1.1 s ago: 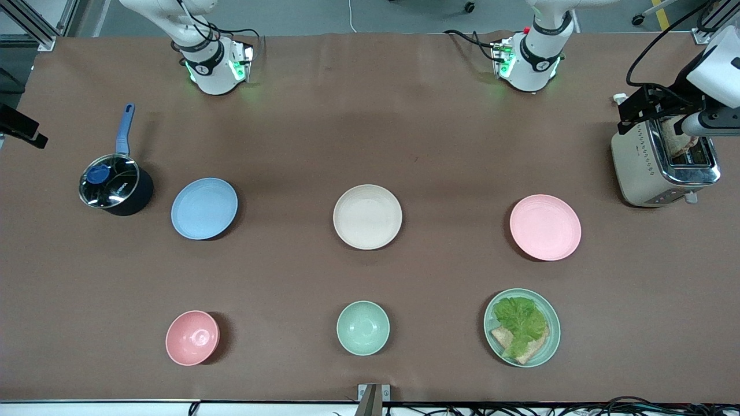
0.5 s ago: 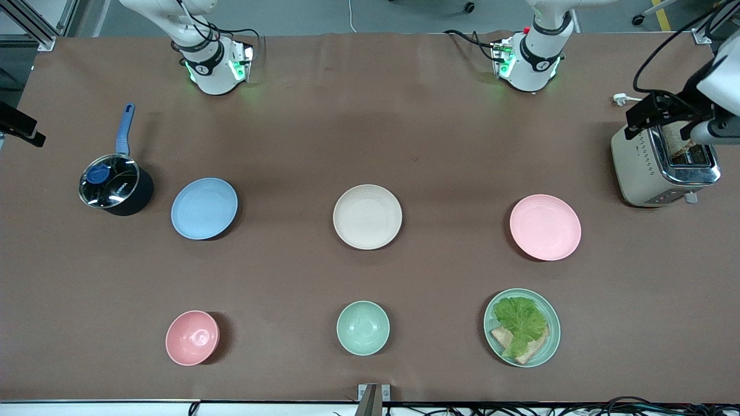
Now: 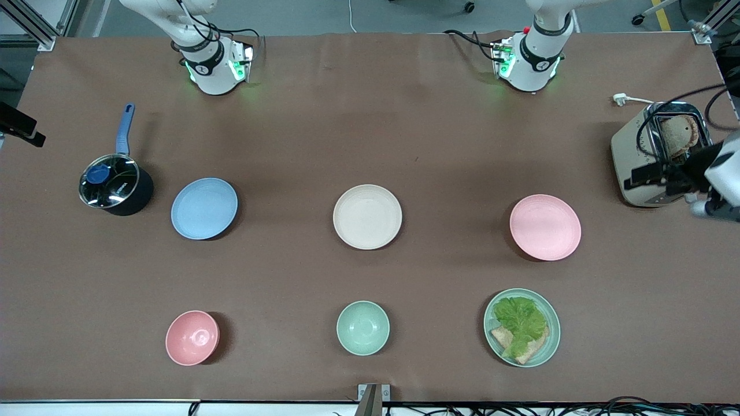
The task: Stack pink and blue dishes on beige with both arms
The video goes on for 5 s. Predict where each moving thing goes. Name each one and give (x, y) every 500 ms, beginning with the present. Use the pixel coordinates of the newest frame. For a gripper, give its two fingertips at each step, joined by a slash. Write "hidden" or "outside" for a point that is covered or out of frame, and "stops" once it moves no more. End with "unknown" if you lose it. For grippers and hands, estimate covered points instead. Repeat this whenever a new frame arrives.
pink plate: (545, 226) (545, 226) (545, 226) (545, 226) (545, 226) (507, 225) (454, 221) (413, 217) (376, 214) (370, 215) (370, 215)
blue plate: (205, 208) (205, 208) (205, 208) (205, 208) (205, 208) (209, 208) (216, 214) (231, 222) (247, 229) (275, 228) (314, 222)
robot's left gripper: (625, 187)/(663, 193) (595, 220)/(625, 233) (575, 230)/(597, 243) (570, 234)/(578, 239) (575, 238)/(577, 239) (543, 235)/(544, 235) (468, 222)/(470, 222) (426, 213)/(428, 214) (406, 212)/(408, 212) (396, 215)/(416, 216) (455, 240)/(490, 236)
robot's right gripper: outside/(42, 143) (59, 185)/(100, 187) (119, 214)/(149, 209) (147, 226)/(169, 218) (169, 221)/(185, 214) (181, 215)/(183, 214) (165, 218)/(166, 218) (176, 222)/(177, 222) (212, 225)/(213, 225) (235, 223)/(237, 223) (285, 215)/(287, 216)

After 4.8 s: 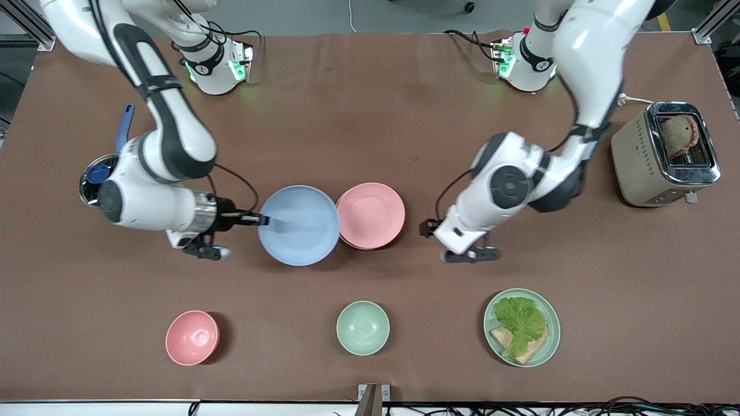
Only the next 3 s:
blue plate: (298, 225) (349, 213) (364, 216) stops
robot's left gripper: (427, 234)/(460, 233) (523, 244)/(564, 238) (583, 188)/(634, 185) (627, 145)/(682, 145) (630, 129)/(684, 127) (621, 125)/(673, 124) (618, 126)/(670, 125)
robot's right gripper: (266, 220)/(268, 220) (316, 209)/(318, 209) (332, 211)/(334, 212) (333, 209)/(335, 209) (326, 211)/(337, 212) (272, 220)/(300, 223) (115, 203)/(153, 213)

